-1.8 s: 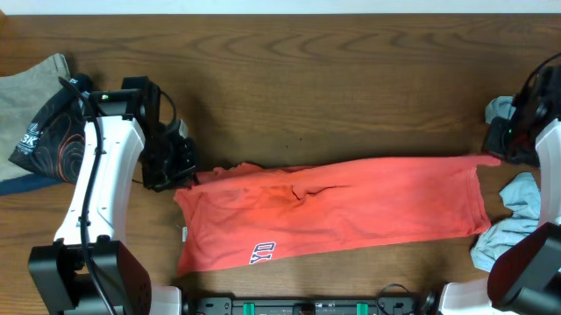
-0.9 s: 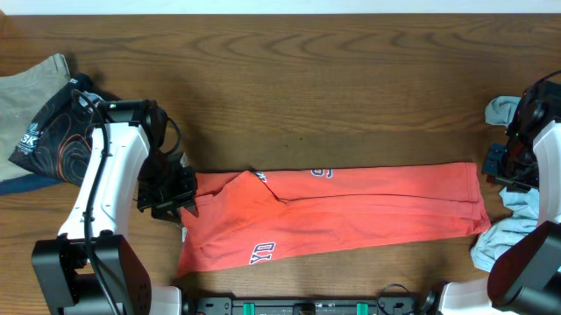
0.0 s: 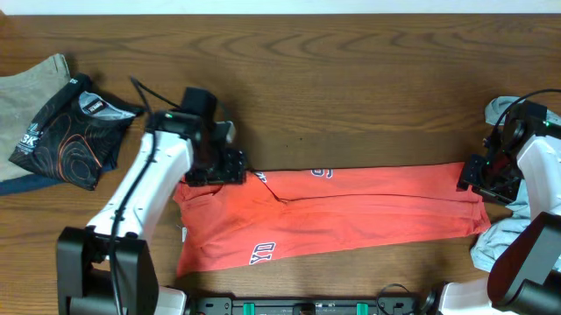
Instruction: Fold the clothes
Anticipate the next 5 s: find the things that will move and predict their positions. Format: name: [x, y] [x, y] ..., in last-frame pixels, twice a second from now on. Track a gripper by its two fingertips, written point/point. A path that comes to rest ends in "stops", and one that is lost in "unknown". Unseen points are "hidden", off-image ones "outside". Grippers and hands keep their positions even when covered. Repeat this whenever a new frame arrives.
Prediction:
robot's left gripper: [219, 179]/[246, 180] [227, 193]/[231, 193] [241, 246]/[242, 246] [247, 236]/[247, 236] [286, 253]/[286, 253] [290, 257]/[291, 257] [222, 218]/[244, 214] [198, 224]/[223, 214] [218, 221]/[222, 220] [216, 229]/[223, 226] [214, 223]/[221, 219]

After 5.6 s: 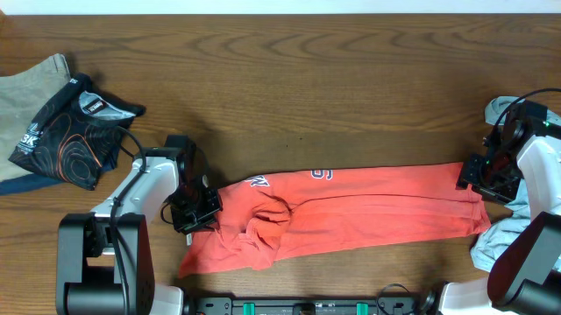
red printed t-shirt: [325, 214] [322, 214] [320, 214] [317, 213] stops
robot's left gripper: [217, 226]/[218, 226] [209, 215]/[211, 215] [194, 208]/[195, 207] [173, 202]/[187, 196] [200, 200]/[212, 194] [213, 215]/[236, 212] [220, 196]/[220, 196] [201, 181]/[202, 181] [198, 216]/[220, 209] [214, 220]/[215, 220] [198, 200]/[199, 200]

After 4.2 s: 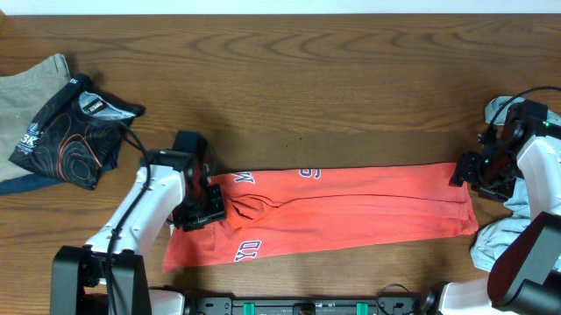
red printed t-shirt: [313, 213] [313, 213] [313, 213] [313, 213] [313, 213] [313, 213] [313, 213] [313, 212] [310, 212] [296, 213] [284, 215]
robot's left gripper: [207, 223]/[224, 218] [202, 195]/[203, 195] [188, 212]/[198, 210] [180, 216]/[201, 211] [163, 219]/[192, 207] [164, 219]/[194, 207] [164, 218]/[194, 206] [163, 219]/[195, 206] [159, 226]/[198, 211] stops
robot's right gripper: [451, 183]/[478, 194] [451, 183]/[478, 194] [451, 183]/[478, 194] [451, 183]/[478, 195] [457, 156]/[494, 166] [450, 179]/[483, 184] [442, 207]/[474, 211] [450, 203]/[452, 203] [460, 184]/[460, 184] [391, 171]/[391, 171] [324, 189]/[328, 188]

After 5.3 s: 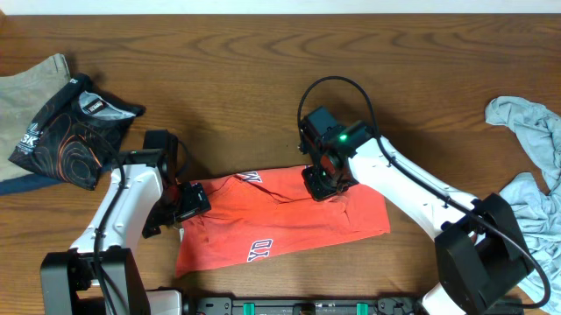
red printed t-shirt: [280, 216] [280, 216] [280, 216] [280, 216] [273, 215] [266, 214] [264, 213] [268, 212] [272, 211] stops
robot's left gripper: [163, 226]/[202, 210] [163, 226]/[202, 210] [164, 224]/[202, 209] [175, 211]/[212, 197] [188, 219]/[213, 210] [205, 212]/[206, 211] [159, 185]/[161, 185] [251, 170]/[253, 170] [303, 204]/[319, 204] [178, 169]/[203, 156] [141, 177]/[167, 159]
robot's right gripper: [315, 193]/[320, 191] [304, 201]/[316, 196] [307, 201]/[326, 193] [313, 199]/[334, 190] [322, 201]/[343, 192] [354, 190]/[377, 184] [383, 181]/[409, 178] [386, 180]/[413, 177] [381, 180]/[412, 177] [327, 186]/[350, 180] [264, 209]/[286, 185]

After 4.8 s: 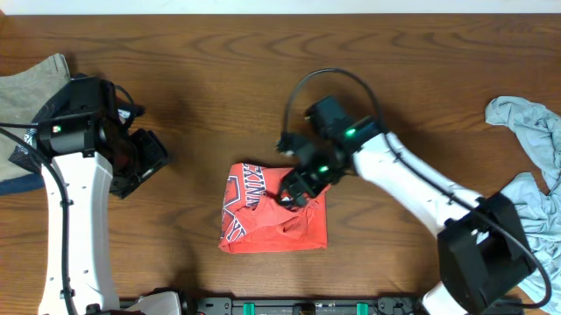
red printed t-shirt: [275, 210] [275, 210] [286, 214] [288, 214] [287, 213] [286, 211] [287, 201] [289, 192] [290, 192] [289, 189] [284, 183]
robot's left gripper: [141, 177]/[167, 158] [142, 177]/[169, 158] [141, 178]/[169, 159] [158, 174]/[187, 159] [219, 166]/[249, 164] [223, 187]/[253, 187] [214, 208]/[249, 206] [219, 172]/[257, 167] [245, 143]/[277, 150] [271, 164]/[287, 166] [266, 158]/[268, 158]
robot's right gripper: [276, 200]/[296, 182] [283, 214]/[283, 214] [338, 221]/[352, 209] [333, 187]/[352, 177] [303, 222]/[319, 212] [311, 243]/[330, 231] [316, 177]/[339, 167] [329, 178]/[364, 162] [349, 191]/[391, 173] [352, 195]/[395, 178] [357, 194]/[401, 179]

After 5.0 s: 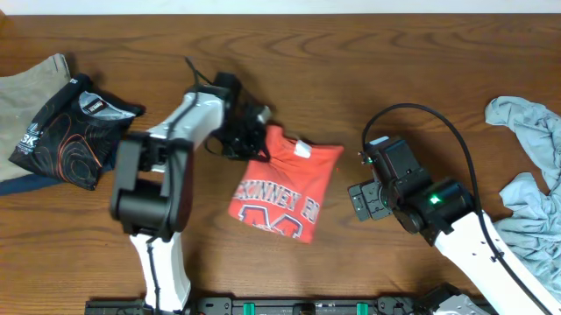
red printed t-shirt: [284, 183] [160, 150] [85, 129] stops
robot's left gripper: [266, 158]/[268, 158] [121, 83]/[122, 83] [13, 134]/[37, 98] [118, 92]/[150, 71] [198, 167]/[239, 167] [174, 178]/[220, 179] [143, 209]/[193, 216] [138, 218]/[189, 225] stops
robot's right gripper: [357, 194]/[401, 179] [358, 197]/[402, 182] [361, 202]/[405, 188] [349, 187]/[393, 175] [370, 149]/[415, 150] [407, 175]/[453, 185] [431, 182]/[485, 186] [424, 210]/[476, 215] [423, 214]/[475, 219] [423, 206]/[475, 211] [412, 176]/[461, 174]

